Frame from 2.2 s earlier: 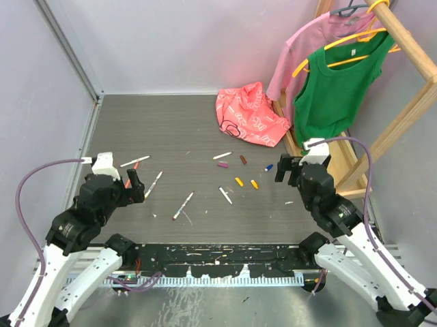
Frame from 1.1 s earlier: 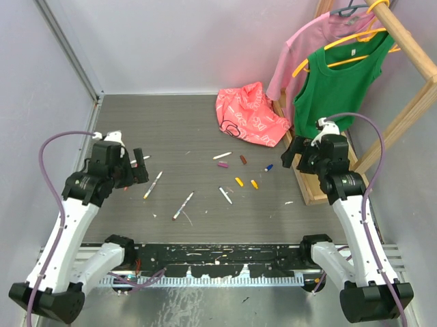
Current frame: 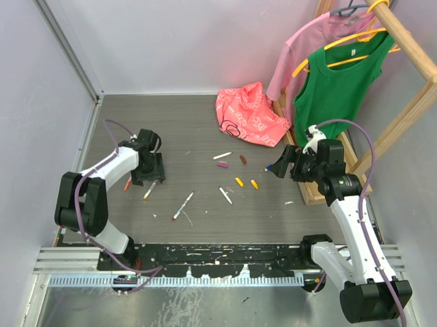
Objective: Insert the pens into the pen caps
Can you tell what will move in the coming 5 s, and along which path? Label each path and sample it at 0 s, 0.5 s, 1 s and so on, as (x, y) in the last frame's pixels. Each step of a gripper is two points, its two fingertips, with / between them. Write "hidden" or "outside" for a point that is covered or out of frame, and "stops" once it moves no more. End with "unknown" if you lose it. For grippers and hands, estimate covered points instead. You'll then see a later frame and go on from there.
white pen with yellow end: (153, 185) (153, 185) (156, 183) (160, 176) (159, 152) (163, 141) (167, 147) (170, 151) (170, 151) (167, 150) (164, 148)
robot's left gripper: (143, 184)/(160, 181) (144, 186)/(158, 183) (154, 184)/(156, 183) (160, 174)/(161, 174) (155, 142)/(156, 142) (166, 143)/(167, 143) (170, 150)/(171, 150) (170, 151)/(170, 151) (170, 151)/(170, 151) (168, 153)/(172, 153) (169, 155)/(172, 155)
robot's right gripper: (272, 168)/(290, 171) (270, 170)/(288, 173) (269, 171)/(286, 173) (267, 167)/(286, 171) (265, 163)/(282, 166) (216, 169)/(232, 166) (174, 171)/(187, 165) (169, 164)/(175, 161) (166, 169)/(169, 167) (164, 167)/(167, 167) (160, 167)/(162, 166)

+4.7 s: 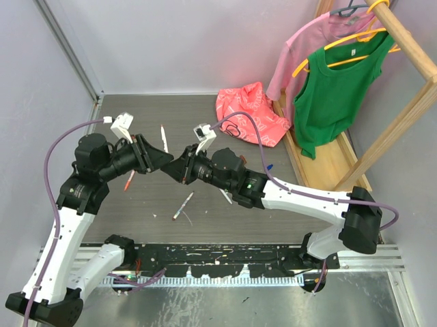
white pen with yellow end: (165, 149) (163, 148) (162, 149) (160, 152) (158, 164) (158, 171) (158, 172) (157, 172) (157, 173) (162, 174) (167, 175)
robot's left gripper: (168, 156)/(172, 156) (170, 155)/(172, 155) (170, 154)/(172, 154) (166, 158)/(167, 158) (163, 172)/(165, 172) (160, 177)/(162, 177) (160, 178)/(162, 178) (160, 177)/(161, 177) (159, 178)/(161, 178) (166, 181)/(167, 181) (172, 182)/(174, 182)
robot's right gripper: (162, 167)/(164, 166) (159, 167)/(161, 166) (155, 168)/(165, 165) (202, 173)/(218, 170) (244, 172)/(261, 172) (235, 177)/(246, 174) (234, 180)/(243, 177) (236, 183)/(243, 180) (238, 181)/(241, 180) (239, 171)/(243, 170) (236, 171)/(239, 170)

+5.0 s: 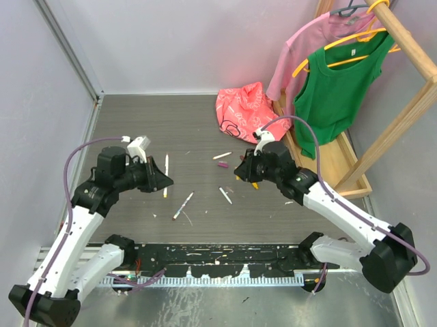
white pen with yellow end: (166, 175) (189, 182) (212, 189) (223, 192) (225, 192) (225, 192) (225, 191) (226, 192) (227, 191) (229, 185) (227, 179)
yellow pen cap: (237, 174) (245, 166) (253, 158) (249, 155) (241, 159) (237, 162) (235, 165) (235, 168) (234, 169) (235, 165) (232, 160)
robot's left gripper: (170, 182)/(172, 182) (204, 199)/(206, 200) (220, 199)/(221, 200) (226, 197)/(227, 198) (227, 197)/(228, 199) (227, 197)/(228, 199) (227, 197)/(228, 198) (227, 197)/(229, 198) (228, 196)/(229, 197) (232, 191)/(233, 192) (234, 182)/(235, 184)
robot's right gripper: (236, 171)/(239, 171) (248, 160)/(251, 160) (257, 153)/(259, 153) (248, 150)/(249, 149) (239, 156)/(240, 155) (237, 159)/(238, 158) (236, 160)/(237, 159) (234, 166)/(234, 165) (233, 168)/(233, 167) (234, 165)/(235, 164) (232, 173)/(233, 170)

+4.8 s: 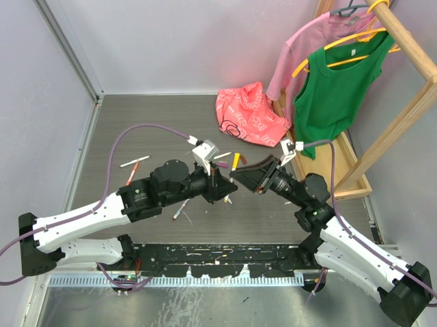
white pen with yellow end: (231, 180) (221, 179) (212, 178) (211, 182) (215, 183) (216, 183) (216, 183) (212, 185) (205, 191) (199, 197) (195, 200)
yellow pen cap: (236, 161) (225, 159) (215, 158) (216, 162) (221, 163) (222, 163) (222, 163) (218, 165) (210, 173) (203, 182) (202, 184)
robot's left gripper: (234, 184)/(236, 185) (229, 183)/(230, 185) (215, 181)/(216, 182) (214, 186)/(215, 187) (217, 186)/(219, 188) (218, 186)/(220, 187) (218, 185)/(220, 186) (214, 186)/(216, 187) (207, 192)/(209, 193) (200, 200)/(202, 202) (197, 201)/(198, 202)
robot's right gripper: (231, 171)/(232, 169) (237, 169)/(240, 165) (234, 155)/(239, 150) (224, 148)/(230, 145) (215, 153)/(220, 150) (216, 153)/(218, 152) (216, 154)/(217, 153) (211, 156)/(213, 155) (200, 166)/(202, 164) (190, 179)/(192, 178) (196, 179)/(198, 178)

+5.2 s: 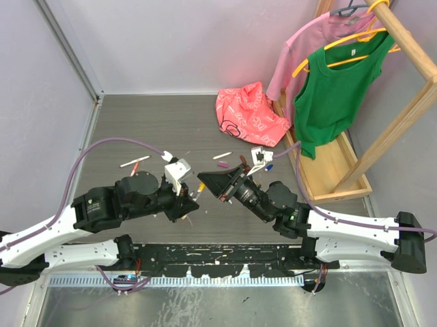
white pen with yellow end: (194, 200) (200, 187) (201, 177) (201, 169) (201, 180) (202, 187) (209, 185) (213, 189) (214, 189) (209, 191) (201, 200)
yellow pen cap: (203, 184) (208, 169) (206, 158) (203, 149) (205, 162) (207, 171) (215, 169) (222, 171) (222, 173) (217, 175) (210, 184)
robot's left gripper: (196, 200)/(197, 201) (203, 187)/(204, 189) (207, 175)/(209, 176) (206, 170)/(207, 172) (209, 183)/(210, 185) (207, 190)/(208, 192) (212, 188)/(213, 190) (217, 192)/(218, 194) (217, 193)/(218, 195) (216, 193)/(217, 195) (203, 202)/(204, 204)
robot's right gripper: (197, 178)/(198, 177) (199, 162)/(202, 161) (195, 161)/(200, 158) (207, 165)/(216, 159) (222, 173)/(231, 166) (221, 179)/(230, 172) (227, 171)/(236, 163) (209, 166)/(220, 158) (210, 165)/(215, 161) (210, 166)/(213, 164) (199, 179)/(201, 178)

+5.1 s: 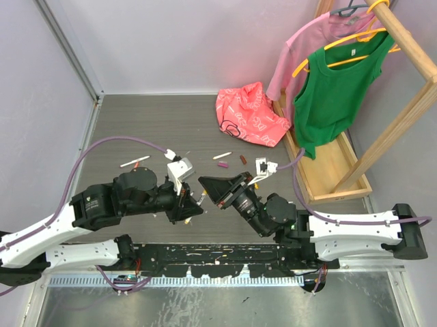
white pen with yellow end: (198, 204) (202, 192) (206, 181) (204, 177) (193, 172) (187, 167) (180, 164) (173, 158) (167, 159) stops
yellow pen cap: (208, 187) (210, 175) (212, 163) (208, 158) (197, 154) (190, 150) hidden hidden hidden hidden hidden
robot's left gripper: (201, 204)/(202, 206) (198, 205)/(199, 207) (212, 189)/(213, 191) (210, 179)/(211, 181) (196, 176)/(198, 177) (188, 171)/(190, 171) (179, 168)/(181, 168) (171, 161)/(172, 161) (165, 163)/(167, 163) (163, 163)/(169, 163) (160, 151)/(168, 150)
robot's right gripper: (197, 182)/(199, 181) (195, 181)/(198, 181) (204, 161)/(208, 159) (208, 176)/(223, 166) (220, 198)/(237, 191) (230, 197)/(251, 193) (232, 202)/(254, 199) (236, 205)/(258, 203) (236, 207)/(258, 205) stops

